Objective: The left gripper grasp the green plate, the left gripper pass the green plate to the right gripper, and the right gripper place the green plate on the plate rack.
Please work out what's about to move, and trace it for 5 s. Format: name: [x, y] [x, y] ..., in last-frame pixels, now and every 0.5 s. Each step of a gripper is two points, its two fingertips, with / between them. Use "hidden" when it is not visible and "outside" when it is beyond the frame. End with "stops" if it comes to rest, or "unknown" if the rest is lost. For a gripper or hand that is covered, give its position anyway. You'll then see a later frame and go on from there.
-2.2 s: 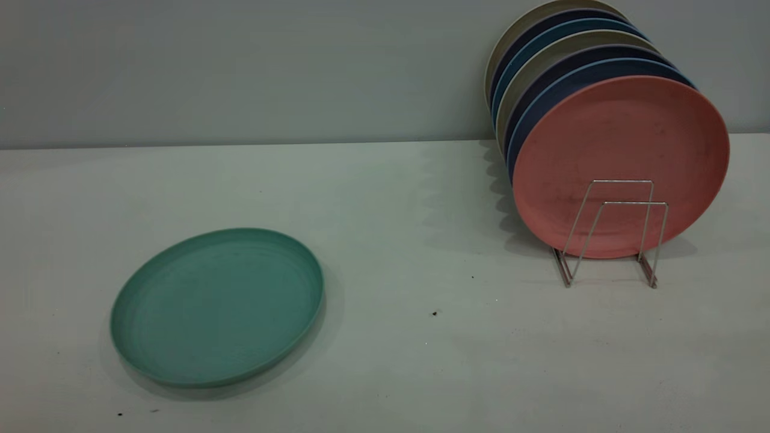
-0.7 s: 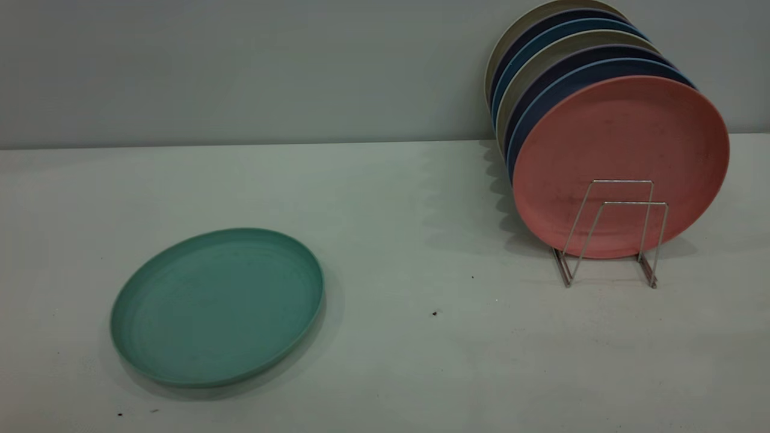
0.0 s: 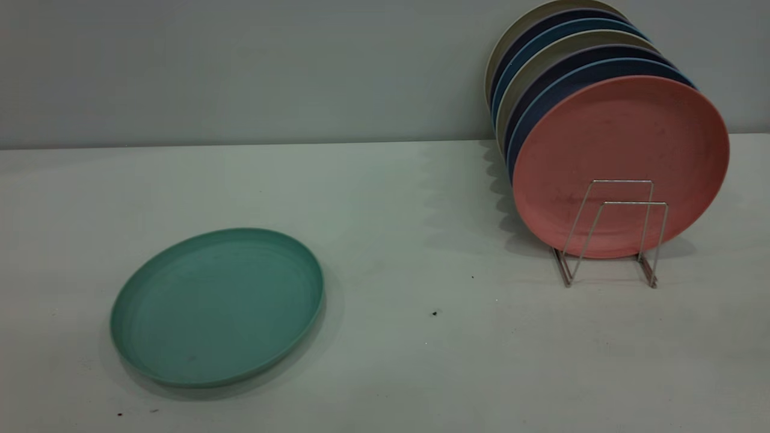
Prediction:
green plate: [218, 307] [218, 307] [218, 307] [218, 307] [221, 307] [234, 316] [262, 302] [290, 269] [310, 255] [331, 241] [389, 203]
robot's left gripper: outside outside outside/[26, 213] [63, 271]/[114, 264] [120, 317]/[160, 308] [153, 314]/[157, 313] [177, 260]/[178, 260] [215, 245]/[216, 245] [228, 244]/[229, 243] [259, 221]/[260, 221] [254, 226]/[276, 208]
robot's right gripper: outside outside [605, 108]/[643, 107] [491, 202]/[530, 198] [491, 191]/[531, 187] [491, 188]/[532, 187] [450, 203]/[486, 211] [397, 209]/[428, 226] [400, 211]/[431, 228] [402, 208]/[416, 216] [412, 217]/[418, 220]

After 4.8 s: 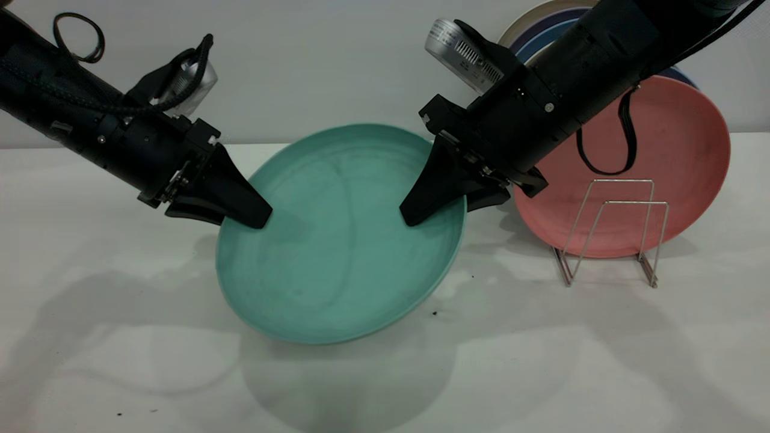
green plate: [342, 233] [440, 169] [539, 105] [637, 41] [643, 69] [639, 90] [630, 118] [619, 150] [635, 188] stops
robot's left gripper: [256, 222]/[264, 217] [257, 215]/[279, 187] [216, 157]/[237, 134] [214, 154]/[234, 132] [215, 153]/[234, 130] [216, 151]/[236, 127] [216, 151]/[236, 127] [217, 150]/[236, 127] [213, 139]/[231, 110] outside outside
robot's right gripper: [410, 215]/[417, 218] [444, 208]/[449, 208] [511, 95]/[515, 91] outside outside [670, 31]/[670, 24] [669, 47]/[669, 39] [663, 59]/[665, 39] [677, 42]/[680, 20] outside outside

